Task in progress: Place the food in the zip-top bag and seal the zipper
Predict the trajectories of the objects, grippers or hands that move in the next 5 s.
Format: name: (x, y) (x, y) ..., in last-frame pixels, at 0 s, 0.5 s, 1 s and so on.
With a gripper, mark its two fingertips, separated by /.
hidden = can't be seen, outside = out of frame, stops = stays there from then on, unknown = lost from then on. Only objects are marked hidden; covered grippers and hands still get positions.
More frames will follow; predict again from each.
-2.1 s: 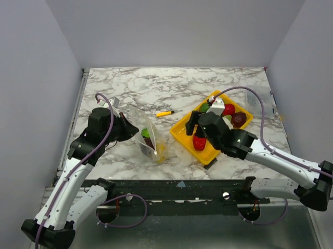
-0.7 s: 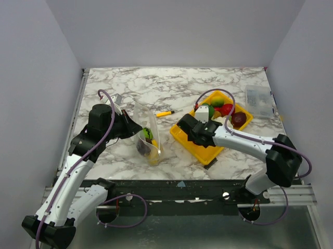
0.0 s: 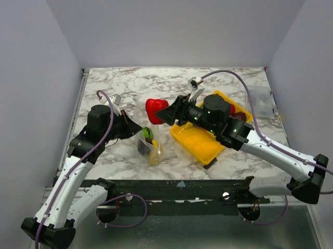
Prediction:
red bell pepper: (157, 111) (144, 125) (151, 132) (151, 133) (152, 133) (150, 133) (149, 133) (151, 133) (152, 134) stops
robot's right gripper: (155, 114)/(162, 112) (143, 128)/(154, 126) (149, 138)/(160, 136) (148, 139)/(164, 135) (159, 134)/(176, 132) (157, 131)/(162, 130) (160, 127)/(168, 126) (195, 112)/(205, 112) (225, 105)/(234, 109) stops

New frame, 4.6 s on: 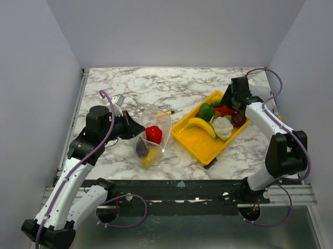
green bell pepper: (206, 112) (205, 112) (204, 112) (204, 112) (204, 112) (204, 112) (204, 112) (204, 113) (208, 109) (208, 109) (186, 113)
robot's right gripper: (224, 102)/(235, 108) (223, 107)/(233, 110) (224, 106)/(233, 109) (227, 101)/(234, 105) (227, 104)/(228, 104) (224, 108)/(228, 109) (206, 105)/(218, 109) (200, 110)/(212, 113) (204, 107)/(215, 109) (210, 108)/(219, 112) (171, 112)/(181, 112)

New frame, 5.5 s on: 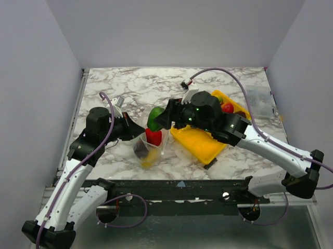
green bell pepper: (156, 119) (158, 133) (157, 137) (155, 150) stops
robot's right gripper: (155, 120)/(166, 117) (156, 133)/(168, 129) (154, 136)/(168, 131) (154, 135)/(169, 130) (171, 120)/(190, 117) (218, 96)/(239, 102) (232, 110)/(249, 118) (235, 109)/(248, 117) (233, 112)/(245, 119) (232, 113)/(244, 119) (235, 109)/(246, 115)

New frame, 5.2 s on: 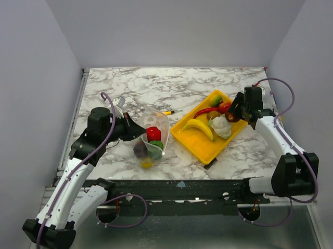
dark red apple: (234, 115) (191, 114) (158, 115) (154, 119) (153, 130) (149, 136) (146, 136) stops
robot's right gripper: (230, 109)/(241, 115) (191, 104)/(199, 106) (155, 112)/(163, 110) (149, 119)/(160, 116) (144, 121)/(159, 118) (149, 119)/(160, 117) (167, 114)/(181, 112) (211, 101)/(226, 105) (210, 105)/(223, 109) (205, 108)/(215, 113) (208, 111)/(217, 114)

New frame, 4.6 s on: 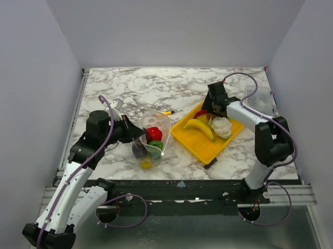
brown potato: (213, 116) (213, 114) (213, 113) (213, 108) (200, 109) (168, 124) (158, 138) (157, 144) stops
robot's right gripper: (205, 108)/(216, 113) (208, 110)/(217, 113) (207, 112)/(217, 114) (209, 106)/(217, 108) (199, 106)/(205, 107) (159, 124)/(164, 122) (149, 134)/(160, 128) (163, 121)/(177, 117) (211, 93)/(226, 98) (216, 101)/(231, 108) (216, 101)/(231, 108)

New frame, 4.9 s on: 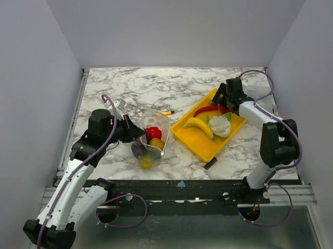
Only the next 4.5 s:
brown potato: (157, 144) (157, 144) (158, 143) (158, 143) (158, 143) (158, 143) (157, 143) (157, 142) (156, 142) (152, 139)
red-orange apple: (226, 107) (226, 107) (227, 106) (224, 103) (207, 95) (165, 114) (154, 120) (154, 125) (153, 125) (151, 125)
robot's right gripper: (216, 100)/(230, 107) (218, 103)/(232, 109) (222, 103)/(232, 107) (224, 99)/(235, 103) (206, 93)/(216, 95) (162, 117)/(171, 113) (151, 119)/(163, 114) (151, 131)/(166, 124) (153, 158)/(169, 150) (160, 140)/(161, 140)

